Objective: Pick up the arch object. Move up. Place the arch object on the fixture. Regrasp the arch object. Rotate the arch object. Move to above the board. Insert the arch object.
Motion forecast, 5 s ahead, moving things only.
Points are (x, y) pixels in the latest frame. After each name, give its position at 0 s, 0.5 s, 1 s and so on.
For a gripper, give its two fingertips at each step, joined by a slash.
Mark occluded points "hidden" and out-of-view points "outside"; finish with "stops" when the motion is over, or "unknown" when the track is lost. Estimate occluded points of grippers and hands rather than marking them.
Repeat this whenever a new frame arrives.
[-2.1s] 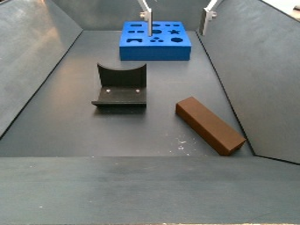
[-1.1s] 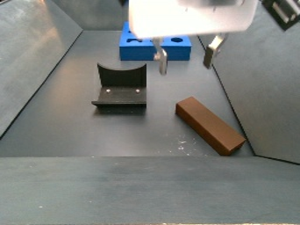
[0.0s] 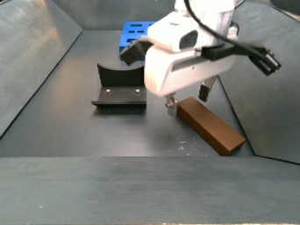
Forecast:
brown arch-shaped block: (210, 126) (210, 126) (208, 126) (207, 126) (208, 121) (211, 114) (215, 102) (221, 83) (231, 58) (195, 45) (164, 39)
gripper: (174, 114)/(200, 101) (175, 118)/(200, 105) (182, 116)/(193, 110) (181, 116)/(192, 110) (181, 116)/(192, 110) (183, 106)/(194, 100) (184, 92)/(196, 86) (187, 71)/(200, 66) (192, 47)/(206, 43) (167, 33)/(184, 32) (149, 28)/(167, 29)

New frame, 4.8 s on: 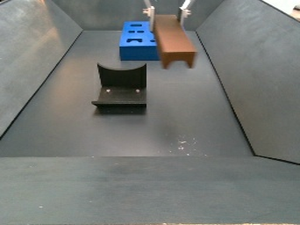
brown arch-shaped block: (173, 40) (150, 38) (140, 36) (130, 34) (123, 32) (124, 32) (125, 42) (124, 65) (123, 71) stops
gripper: (155, 30)/(173, 30) (142, 27)/(160, 28) (130, 19)/(147, 21) (120, 17)/(137, 18) (114, 15)/(131, 15) (115, 12)/(132, 12) (117, 21)/(133, 21) (117, 47)/(132, 47) (117, 53)/(131, 53) (107, 50)/(140, 51) (102, 22)/(139, 24)

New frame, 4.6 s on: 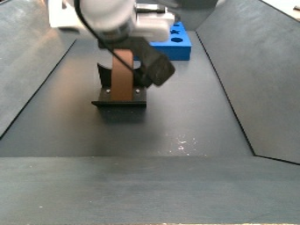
gripper: (106, 44)/(139, 45) (101, 18)/(139, 19) outside outside outside outside outside outside outside (101, 17)/(139, 13) (104, 44)/(138, 41)

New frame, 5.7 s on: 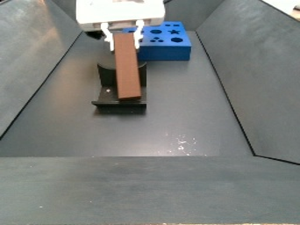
brown arch-shaped block: (127, 66) (144, 46) (175, 25) (197, 16) (188, 20) (184, 23) (187, 22) (191, 21) stops
gripper: (119, 53)/(134, 51) (133, 32)/(151, 31) (158, 1)/(179, 0) outside outside outside outside outside outside outside outside

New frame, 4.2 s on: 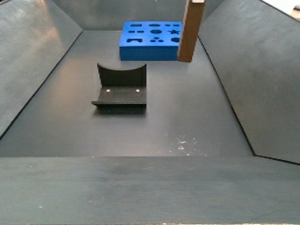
brown arch-shaped block: (192, 21) (192, 20) (192, 20) (193, 19) (193, 19) (193, 29) (191, 47) (188, 61) (187, 65) stops
gripper: outside outside outside outside outside (206, 3)/(186, 3) (200, 32)/(183, 32) (196, 52)/(179, 52) (195, 52)/(179, 52) (205, 52)/(169, 52) (211, 27)/(172, 26)

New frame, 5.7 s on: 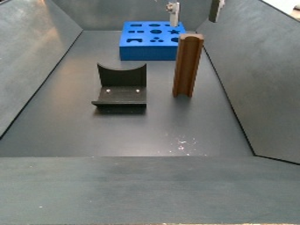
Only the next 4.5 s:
gripper: (209, 21)/(176, 25) (205, 19)/(181, 27) (198, 18)/(188, 29) (192, 18)/(195, 30) (186, 18)/(203, 30) (180, 18)/(209, 29) (176, 20)/(213, 28) (174, 21)/(214, 26) (174, 23)/(213, 24) (172, 44)/(209, 44)

